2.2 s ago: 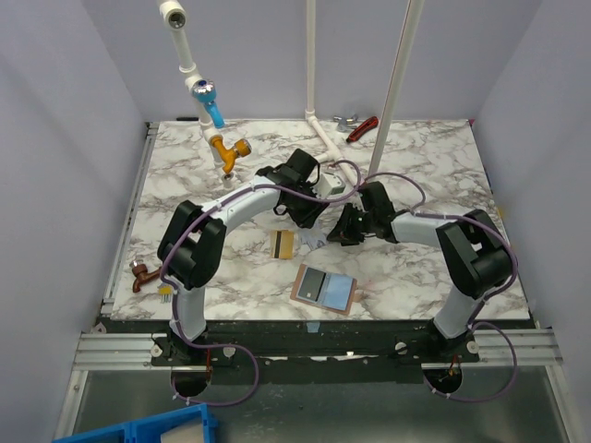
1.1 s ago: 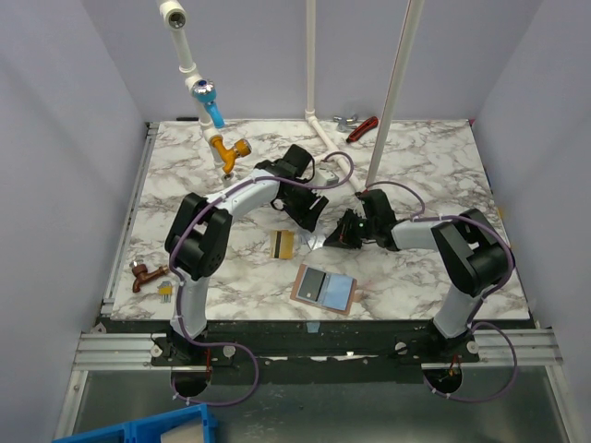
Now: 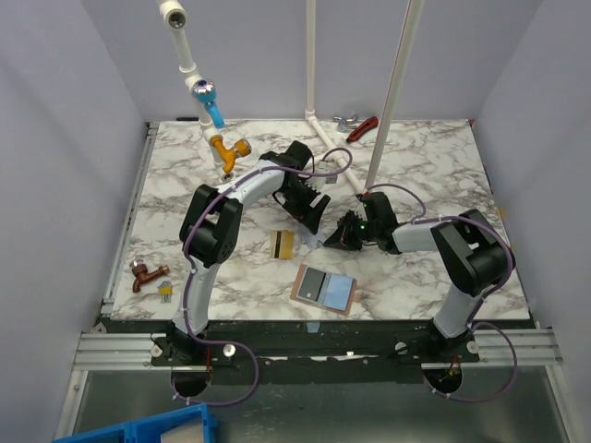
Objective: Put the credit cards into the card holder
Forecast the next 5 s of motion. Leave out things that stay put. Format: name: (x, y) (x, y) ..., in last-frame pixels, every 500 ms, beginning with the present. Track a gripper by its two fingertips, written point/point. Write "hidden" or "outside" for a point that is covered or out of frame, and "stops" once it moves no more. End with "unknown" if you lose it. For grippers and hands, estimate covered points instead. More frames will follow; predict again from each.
silver credit card: (312, 237) (312, 238) (313, 238) (313, 238) (314, 241) (316, 251) (321, 264) (325, 265) (327, 260) (330, 258) (339, 270)
robot's left gripper: (302, 222)/(316, 232) (304, 224)/(314, 232) (304, 224)/(311, 229) (310, 228)/(312, 229) (313, 230)/(313, 230) (315, 242)/(316, 242) (318, 251)/(318, 251) (324, 252)/(324, 252) (326, 243)/(327, 246) (330, 236)/(331, 242) (314, 240)/(317, 250)
robot's right gripper: (326, 244)/(326, 244) (326, 244)/(326, 244) (326, 245)/(326, 245) (325, 245)/(325, 245) (324, 234)/(329, 236) (329, 238)/(334, 237) (331, 251)/(335, 250) (330, 255)/(331, 254) (327, 257)/(327, 257) (331, 249)/(331, 249) (338, 251)/(338, 251)

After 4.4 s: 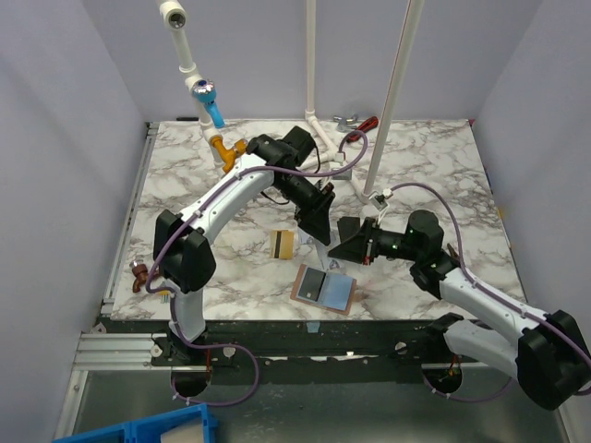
silver credit card: (328, 256) (337, 267) (347, 279) (353, 290) (358, 297) (360, 301) (361, 303) stops
robot's left gripper: (330, 236)/(331, 242) (321, 236)/(323, 246) (294, 268)/(296, 281) stops
robot's right gripper: (330, 251)/(330, 251) (335, 247)/(335, 247) (348, 279)/(348, 279) (354, 292)/(354, 292) (358, 296)/(358, 296) (359, 299)/(359, 299) (361, 301)/(361, 301) stops

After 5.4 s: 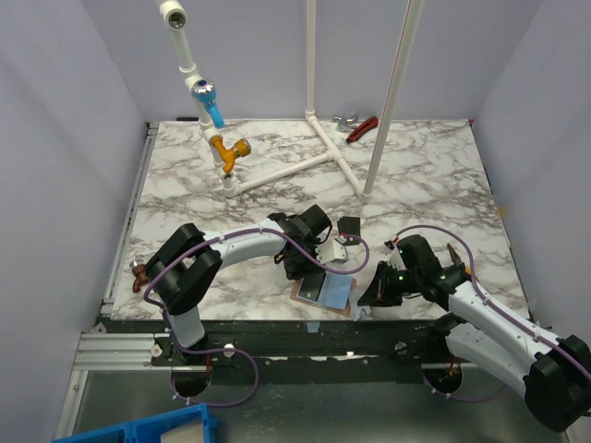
silver credit card: (360, 305) (361, 305) (363, 305) (363, 305) (362, 305) (361, 305) (359, 303) (354, 298) (343, 286) stops
robot's left gripper: (297, 266)/(299, 279) (297, 266)/(298, 279) (297, 266)/(298, 279) (297, 266)/(298, 278) (297, 266)/(298, 278) (297, 266)/(298, 278) (297, 266)/(298, 278) (297, 267)/(298, 279) (316, 256)/(318, 267) (325, 266)/(328, 274) (329, 270)/(332, 278)
robot's right gripper: (359, 303)/(359, 303) (360, 302)/(360, 302) (362, 303)/(362, 303) (361, 302)/(361, 302) (361, 304)/(361, 304) (361, 304)/(361, 304) (360, 301)/(360, 301) (352, 296)/(352, 296) (343, 286)/(343, 286) stops

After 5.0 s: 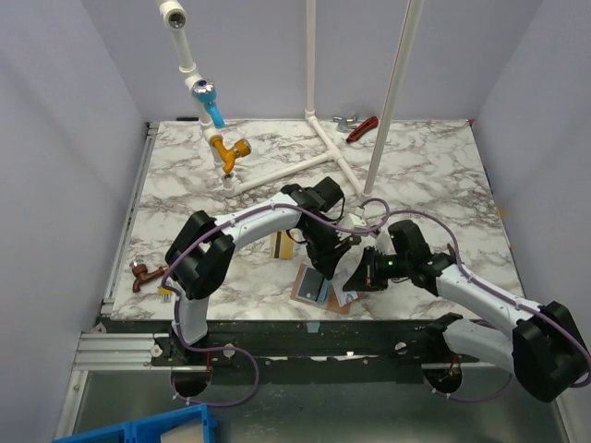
silver credit card: (344, 288) (345, 289) (347, 289) (350, 286) (346, 298) (333, 294) (327, 285) (325, 288) stops
brown card holder with blue sleeves: (324, 289) (324, 289) (324, 289) (324, 289) (324, 289) (318, 287) stops
robot's left gripper: (329, 270)/(332, 278) (328, 273)/(331, 281) (323, 273)/(326, 282) (324, 273)/(327, 281) (313, 275)/(315, 284) (297, 270)/(299, 280) (289, 270)/(291, 280) (285, 264)/(286, 275) stops
robot's right gripper: (344, 288)/(344, 288) (344, 289)/(344, 289) (345, 290)/(345, 290) (349, 283)/(349, 283) (345, 298)/(345, 298) (333, 293)/(333, 293) (327, 283)/(327, 283) (320, 287)/(320, 287) (325, 291)/(325, 291) stops

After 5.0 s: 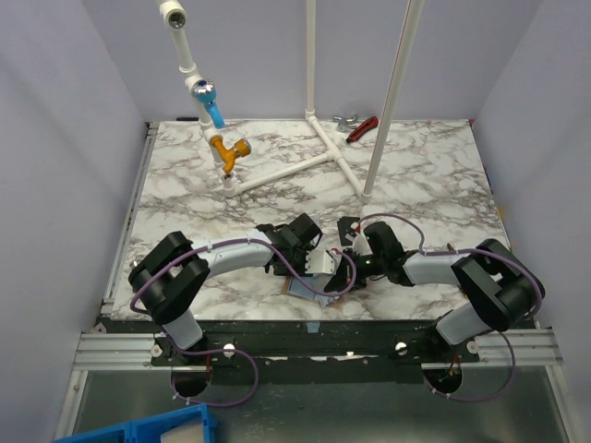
brown card holder with blue sleeves: (314, 284) (316, 283) (323, 283) (325, 282) (329, 281) (334, 281) (338, 281) (341, 282) stops
robot's left gripper: (288, 262)/(287, 272) (290, 265)/(289, 274) (295, 272)/(293, 281) (296, 277)/(294, 286) (298, 279)/(296, 288) (301, 280)/(300, 289) (309, 281)/(307, 289) (309, 278)/(307, 287) stops
robot's right gripper: (326, 290)/(326, 290) (322, 284)/(322, 284) (325, 279)/(325, 279) (326, 279)/(326, 279) (326, 274)/(334, 278) (330, 274)/(342, 279) (331, 274)/(344, 279) (334, 279)/(347, 284) (338, 281)/(353, 286) (338, 283)/(351, 287) (342, 280)/(348, 282)

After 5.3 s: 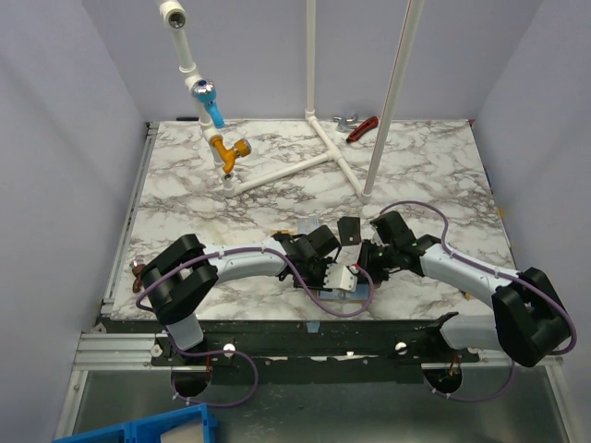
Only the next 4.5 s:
robot's right gripper: (350, 280)/(354, 281) (348, 285)/(352, 286) (342, 284)/(347, 286) (341, 280)/(348, 283) (348, 282)/(349, 283) (346, 281)/(347, 281) (339, 282)/(340, 282) (336, 278)/(338, 279) (342, 280)/(343, 280) (341, 281)/(341, 281)

